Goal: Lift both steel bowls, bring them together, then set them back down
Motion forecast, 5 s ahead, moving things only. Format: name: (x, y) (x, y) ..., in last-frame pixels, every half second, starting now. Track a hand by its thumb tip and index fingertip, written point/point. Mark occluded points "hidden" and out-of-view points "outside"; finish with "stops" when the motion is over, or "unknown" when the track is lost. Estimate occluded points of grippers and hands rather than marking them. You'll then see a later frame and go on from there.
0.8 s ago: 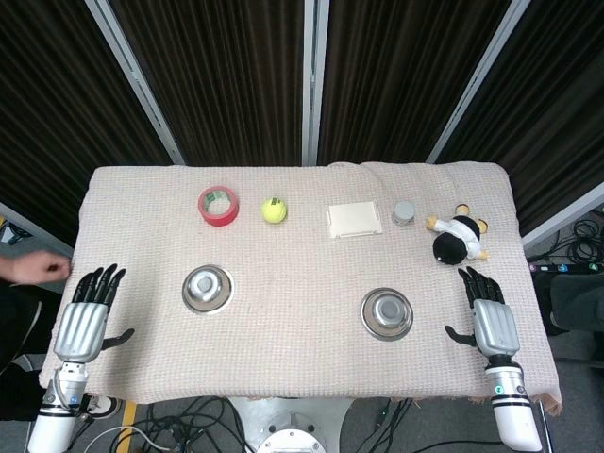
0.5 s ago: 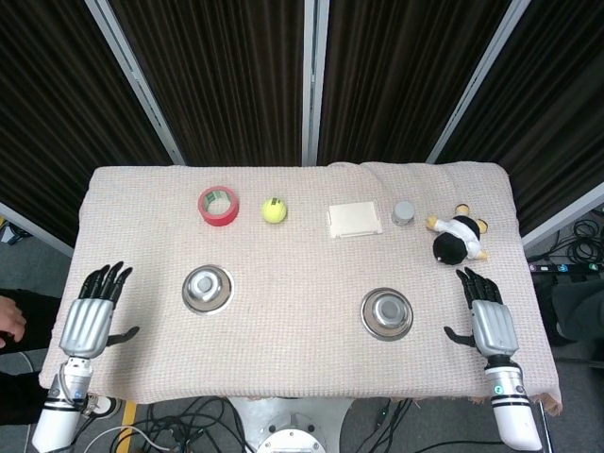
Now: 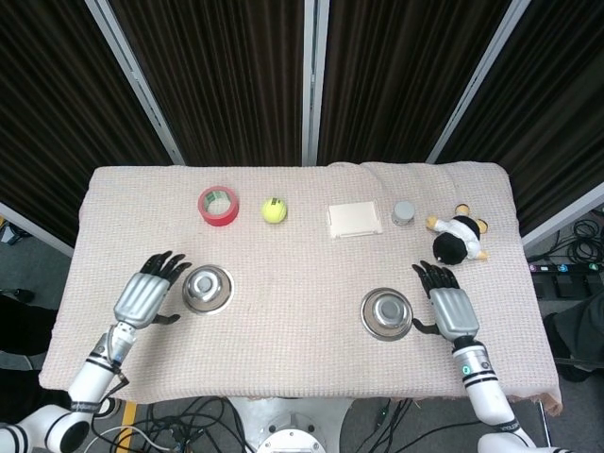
steel bowl: (208, 289) (208, 289) (208, 287) (207, 287) (207, 288) (207, 288) (209, 288) (209, 274) (214, 254) (239, 247) (261, 253)
steel bowl: (387, 313) (387, 313) (387, 313) (386, 313) (385, 312) (383, 310) (381, 306) (385, 293) (384, 271) (355, 253) (317, 249)
left robot hand: (179, 316)/(191, 263) (189, 317)/(203, 268) (189, 310)/(207, 265) (196, 310)/(216, 263) (201, 310)/(224, 262) (202, 311)/(223, 268) (204, 310)/(222, 268) (206, 297)/(220, 252) (219, 280)/(220, 229) (251, 275)/(236, 219) (272, 281)/(258, 224)
right robot hand: (413, 320)/(412, 265) (403, 335)/(394, 282) (395, 336)/(385, 286) (394, 333)/(383, 285) (393, 330)/(381, 284) (390, 328)/(377, 284) (388, 323)/(377, 281) (391, 313)/(386, 268) (384, 295)/(389, 244) (350, 281)/(357, 226) (315, 276)/(314, 222)

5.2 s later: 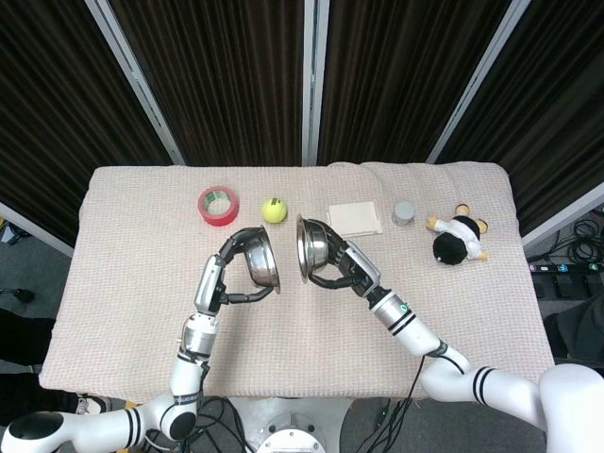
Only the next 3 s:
steel bowl: (261, 260) (265, 267) (262, 260) (230, 250) (197, 278) (199, 288) (198, 289)
steel bowl: (312, 248) (288, 254) (283, 257) (311, 248) (373, 274) (423, 297) (412, 296)
left robot hand: (272, 288)/(260, 230) (274, 297)/(263, 239) (272, 288)/(261, 230) (241, 277)/(227, 223) (194, 305)/(201, 254) (192, 310)/(209, 268) (192, 310)/(214, 258)
right robot hand: (311, 276)/(309, 221) (288, 282)/(282, 227) (283, 286)/(277, 231) (309, 277)/(307, 222) (378, 300)/(374, 246) (427, 319)/(428, 273) (416, 317)/(416, 272)

